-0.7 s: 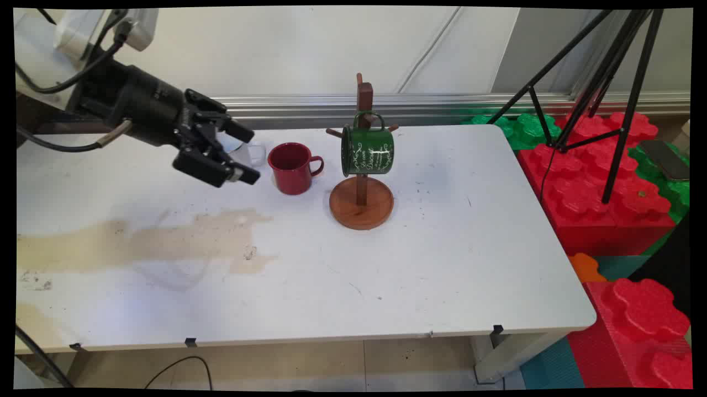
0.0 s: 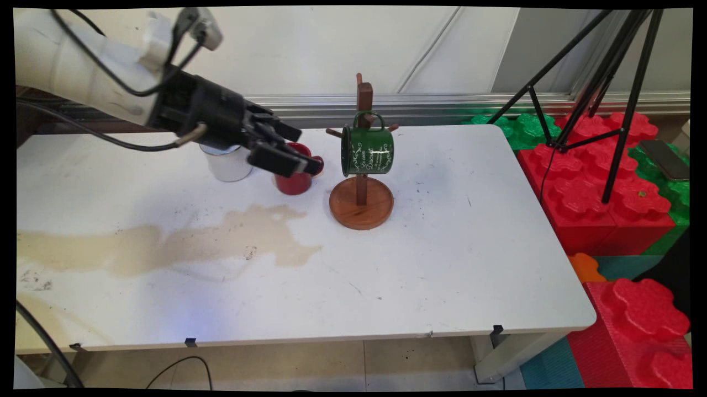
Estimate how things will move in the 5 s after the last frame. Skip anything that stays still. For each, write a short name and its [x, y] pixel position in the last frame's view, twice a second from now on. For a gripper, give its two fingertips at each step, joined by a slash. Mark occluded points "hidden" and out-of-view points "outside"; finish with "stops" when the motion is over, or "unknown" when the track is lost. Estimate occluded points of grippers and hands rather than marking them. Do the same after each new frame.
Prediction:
green mug with white pattern: [368, 149] [368, 148] [369, 147] [369, 147] [372, 145] [374, 143] [377, 145] [367, 160] [330, 170] [267, 172] [223, 171]
black two-finger gripper: [320, 169]/[299, 136] [344, 170]/[322, 139] [367, 172]/[344, 142] [389, 173]/[365, 146] [384, 168]/[367, 149] [380, 162]/[370, 152] [379, 164]/[373, 157] [365, 181]/[361, 174] [323, 193]/[323, 185] [258, 193]/[259, 186] [213, 190]/[216, 183]

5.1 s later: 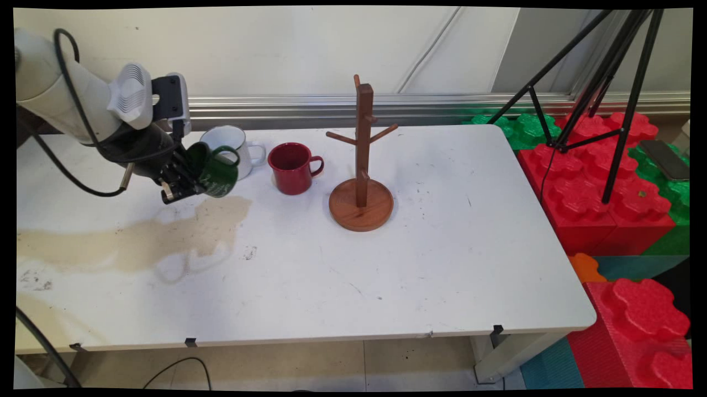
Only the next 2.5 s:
green mug with white pattern: [213, 170] [204, 176] [195, 182] [193, 188] [194, 196] [194, 204]
black two-finger gripper: [203, 189]/[207, 182] [194, 194]/[197, 187] [184, 200]/[187, 193] [183, 206]/[186, 199] [186, 213]/[188, 206] [186, 219]/[188, 212]

